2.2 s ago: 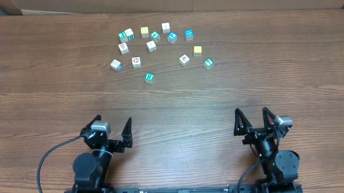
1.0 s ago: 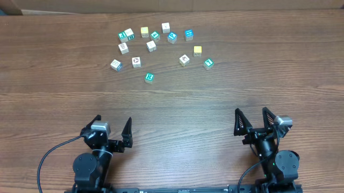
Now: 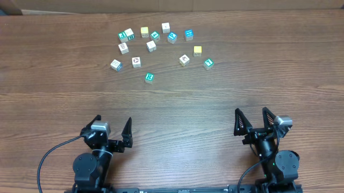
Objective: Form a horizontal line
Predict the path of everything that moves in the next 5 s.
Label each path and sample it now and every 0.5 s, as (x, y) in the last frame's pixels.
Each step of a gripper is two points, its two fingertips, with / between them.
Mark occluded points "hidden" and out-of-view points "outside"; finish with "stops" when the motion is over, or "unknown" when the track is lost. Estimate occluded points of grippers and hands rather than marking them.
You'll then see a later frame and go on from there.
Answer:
robot's left gripper: (101, 116)/(129, 119) (101, 116)/(129, 119) (101, 116)/(129, 119) (101, 116)/(129, 119) (101, 116)/(129, 119) (101, 115)/(129, 118) (95, 110)/(126, 115) (89, 76)/(123, 82) (120, 80)/(121, 80) (118, 82)/(131, 81) (115, 82)/(134, 80)

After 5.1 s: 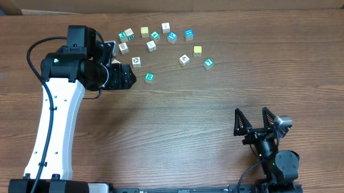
robot's left gripper: (112, 82)/(134, 79) (107, 82)/(132, 78) (106, 78)/(131, 74) (109, 71)/(122, 69) (112, 70)/(123, 67) (114, 77)/(132, 72) (136, 74)/(155, 74) (142, 77)/(158, 78) (145, 74)/(158, 75) (145, 74)/(157, 75) (145, 77)/(156, 78)

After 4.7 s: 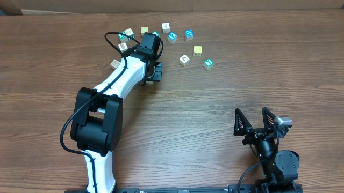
green letter R block: (149, 78) hidden hidden hidden (150, 80) (160, 90) (160, 92) hidden hidden hidden (162, 91)
robot's left gripper: (146, 74)/(157, 75) (146, 77)/(155, 78) (146, 77)/(156, 77) (148, 78)/(154, 78) (146, 79)/(152, 78) (156, 88)/(162, 87) (155, 91)/(162, 90) (154, 92)/(161, 91) (154, 92)/(162, 91) (152, 92)/(165, 89) (152, 87)/(170, 86)

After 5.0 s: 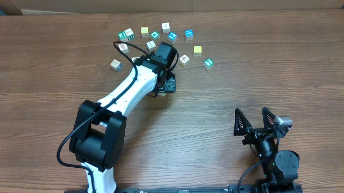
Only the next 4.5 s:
robot's left gripper: (152, 87)/(170, 86) (152, 83)/(172, 85) (153, 82)/(173, 84) (153, 81)/(173, 84) (153, 79)/(174, 82) (152, 79)/(174, 80) (151, 79)/(173, 80) (150, 84)/(173, 85) stops

